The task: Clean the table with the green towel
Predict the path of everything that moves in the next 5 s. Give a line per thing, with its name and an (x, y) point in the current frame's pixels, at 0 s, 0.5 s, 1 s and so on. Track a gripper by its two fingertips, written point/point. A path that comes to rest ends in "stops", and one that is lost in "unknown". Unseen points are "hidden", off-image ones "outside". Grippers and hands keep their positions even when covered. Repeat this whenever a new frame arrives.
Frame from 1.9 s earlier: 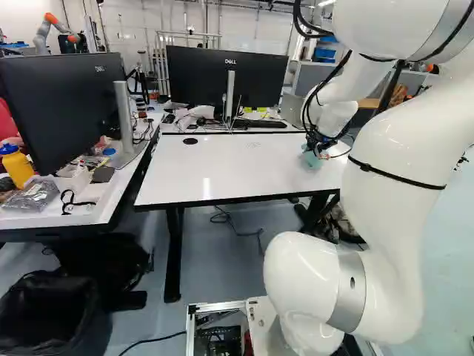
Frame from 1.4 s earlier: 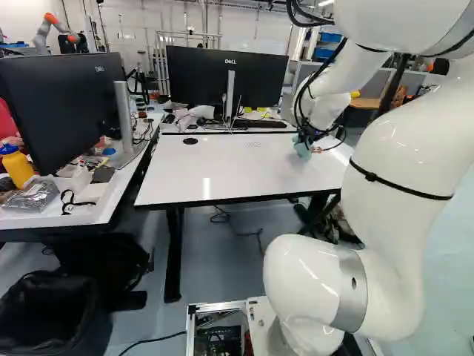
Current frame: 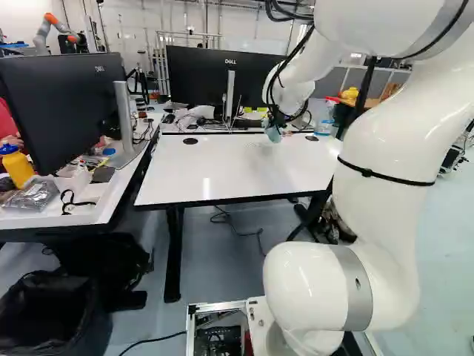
green towel: (272, 131) (263, 127) (257, 129) (253, 133) (253, 139) (253, 141) (253, 144) (253, 145) (253, 148) (259, 148) (258, 146)
robot's right gripper: (272, 127)/(275, 127) (262, 124)/(265, 124) (254, 122)/(257, 122) (253, 128)/(256, 128) (252, 134)/(255, 134) (252, 140)/(254, 140) (252, 141)/(254, 141) (252, 143)/(254, 143) (252, 146)/(254, 146) (258, 147)/(261, 147) (260, 143)/(262, 143)

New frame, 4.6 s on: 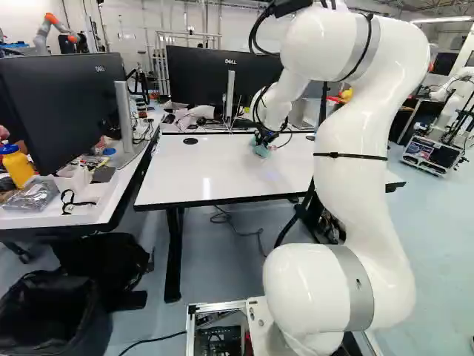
green towel: (260, 148) (258, 145) (256, 142) (249, 142) (245, 146) (245, 150) (250, 151) (255, 149) (257, 146) (258, 145) (263, 146)
robot's right gripper: (259, 146)/(262, 147) (259, 143)/(262, 143) (254, 139)/(256, 140) (247, 141)/(249, 141) (242, 144)/(245, 144) (242, 148)/(245, 148) (249, 150)/(251, 150) (254, 147)/(257, 147) (255, 143)/(257, 143) (254, 141)/(256, 141) (262, 140)/(265, 140)

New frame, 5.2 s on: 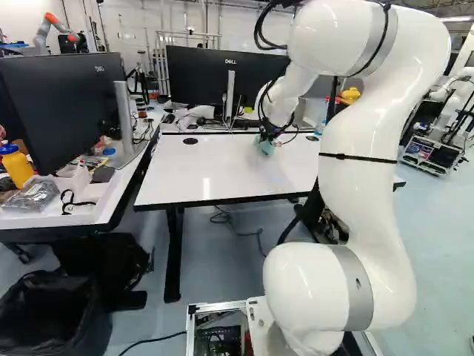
green towel: (264, 146) (270, 151) (275, 155) (275, 155) (274, 154) (270, 149) (263, 143) (255, 140) (251, 145) stops
robot's right gripper: (264, 142)/(267, 142) (269, 146)/(272, 146) (274, 150)/(277, 150) (274, 150)/(277, 150) (274, 150)/(277, 150) (270, 142)/(273, 142) (262, 137)/(265, 137) (252, 136)/(255, 136) (249, 141)/(251, 141) (248, 145)/(251, 145) (248, 147)/(251, 147)

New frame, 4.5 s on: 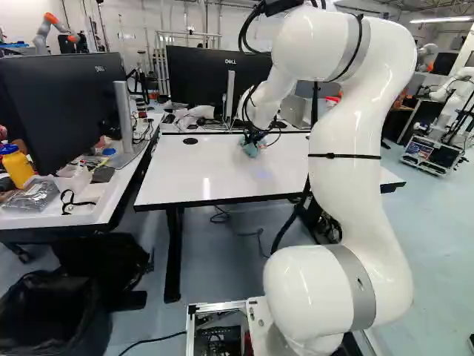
green towel: (250, 148) (250, 148) (254, 149) (259, 150) (263, 151) (262, 148) (257, 145) (251, 146) (249, 148) (252, 150) (258, 152)
robot's right gripper: (248, 145)/(251, 145) (248, 147)/(251, 147) (249, 150)/(252, 150) (256, 152)/(259, 152) (263, 150)/(266, 151) (262, 146)/(264, 146) (255, 143)/(258, 143) (247, 144)/(250, 144) (244, 147)/(247, 147) (252, 150)/(255, 150) (261, 153)/(264, 153)

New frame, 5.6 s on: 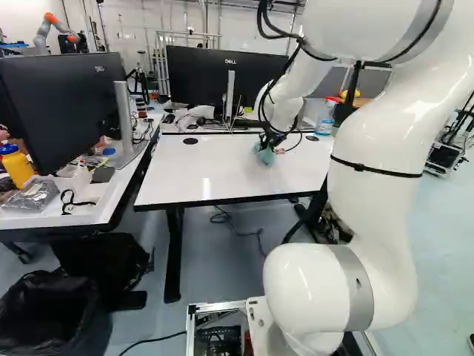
green towel: (264, 154) (271, 159) (275, 161) (276, 161) (276, 161) (276, 161) (277, 157) (285, 148) (294, 142) (302, 141) (310, 140)
robot's right gripper: (263, 151)/(266, 151) (269, 154)/(272, 154) (274, 157)/(278, 157) (274, 157)/(278, 157) (274, 157)/(278, 157) (274, 157)/(278, 157) (276, 154)/(279, 154) (285, 144)/(288, 145) (294, 138)/(297, 139) (301, 136)/(304, 137) (309, 135)/(312, 135)

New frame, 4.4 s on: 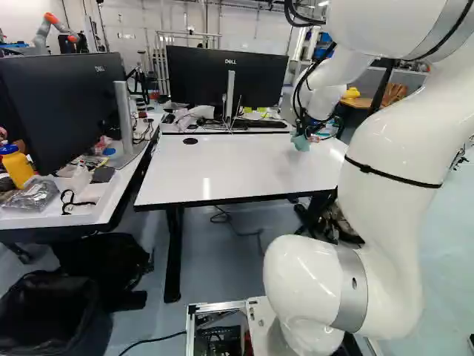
green towel: (300, 141) (308, 140) (317, 139) (322, 136) (319, 149) stops
robot's right gripper: (300, 137)/(303, 137) (307, 135)/(310, 135) (315, 134)/(318, 135) (323, 134)/(326, 134) (319, 132)/(333, 135) (313, 130)/(340, 135) (308, 130)/(336, 136) (301, 132)/(328, 137) (293, 133)/(321, 138) (284, 135)/(313, 139) (275, 136)/(304, 139)

